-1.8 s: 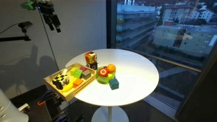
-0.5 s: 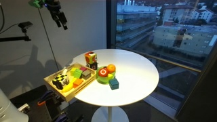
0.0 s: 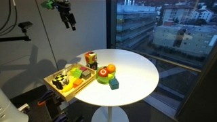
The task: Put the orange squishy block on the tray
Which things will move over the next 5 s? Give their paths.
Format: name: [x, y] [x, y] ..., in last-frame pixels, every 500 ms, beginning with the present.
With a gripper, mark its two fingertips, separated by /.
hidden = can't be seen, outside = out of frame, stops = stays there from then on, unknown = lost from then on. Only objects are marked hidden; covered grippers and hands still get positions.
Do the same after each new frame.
gripper: [74, 31]/[69, 29] [82, 35]/[76, 33] [88, 41]/[81, 40] [92, 46]/[85, 44] [94, 51]/[87, 49] [94, 53]/[87, 51] [94, 56]/[88, 54] [93, 54]/[91, 54] [89, 49]/[89, 49] [88, 48]/[85, 47] [89, 47]/[82, 46]

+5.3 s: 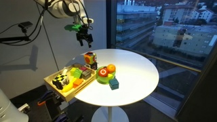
orange multicoloured squishy block: [90, 58] [90, 58] [90, 58] [90, 58] [90, 58] [91, 58] [88, 56] [83, 58] [80, 64] [80, 69] [80, 73]
gripper: [90, 48]/[83, 46] [92, 51]/[84, 49] [93, 54]/[86, 52] [93, 56]/[85, 54] [93, 58]/[85, 56] [92, 57]/[88, 56] [89, 56]/[85, 55] [84, 57]/[80, 56] [81, 63]/[77, 62] [81, 68]/[77, 67] [82, 68]/[75, 66]

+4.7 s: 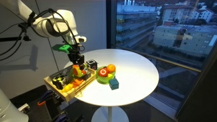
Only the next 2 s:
orange multicoloured squishy block: [80, 70] [81, 74] [83, 74] stops
gripper: [81, 69]/[76, 68] [82, 67]/[74, 65] [79, 64]/[71, 62] [75, 57]/[67, 56] [72, 49]/[64, 46]

